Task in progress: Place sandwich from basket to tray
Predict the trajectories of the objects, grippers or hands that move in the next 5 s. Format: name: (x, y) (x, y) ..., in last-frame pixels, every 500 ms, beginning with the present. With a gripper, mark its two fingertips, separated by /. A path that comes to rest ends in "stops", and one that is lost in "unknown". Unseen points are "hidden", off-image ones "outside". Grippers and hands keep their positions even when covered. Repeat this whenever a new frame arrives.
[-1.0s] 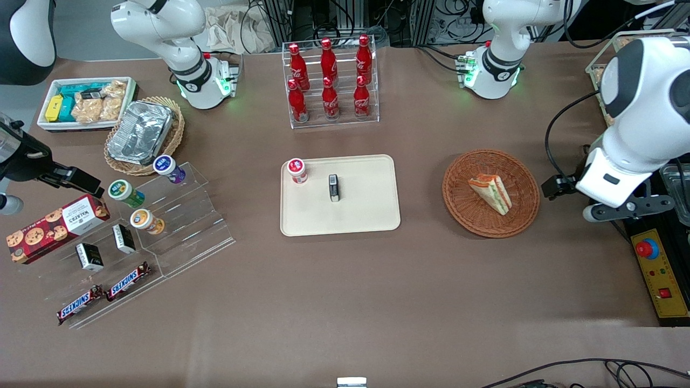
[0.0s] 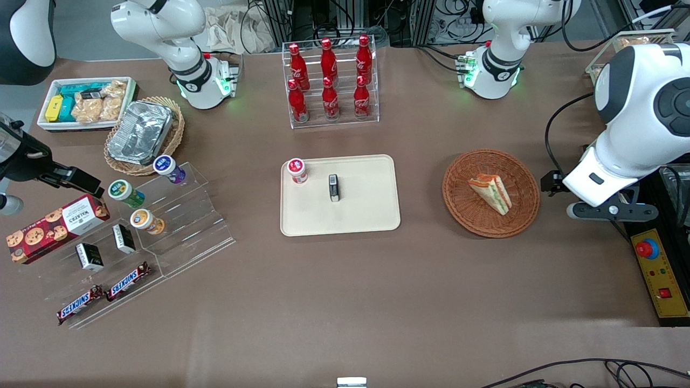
wrapped triangular sandwich: (491, 193) (491, 193) (491, 193) (491, 193) (491, 193) (491, 193) (491, 193) (495, 191) (512, 181) (487, 178) (446, 179)
gripper: (550, 193)/(594, 194) (545, 182)/(589, 183) (527, 178)/(566, 175) (507, 186)/(539, 177) (495, 194)/(519, 178) (488, 200)/(508, 183) (483, 197)/(500, 182) (490, 193)/(495, 189) (513, 181)/(518, 177) (497, 161)/(502, 159) (441, 162)/(447, 162)

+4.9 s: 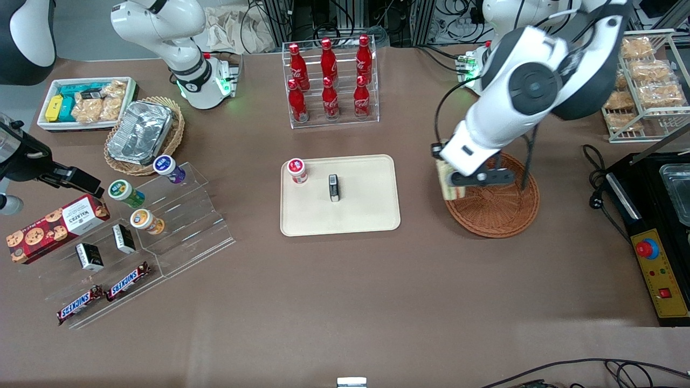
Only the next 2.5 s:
wrapped triangular sandwich: (451, 178) (411, 190) (387, 194) (381, 198) stops
gripper: (448, 160)/(454, 160) (401, 176)/(406, 176) (382, 180)/(387, 180) (375, 186)/(381, 187) (376, 192)/(403, 192) (412, 194)/(446, 196)

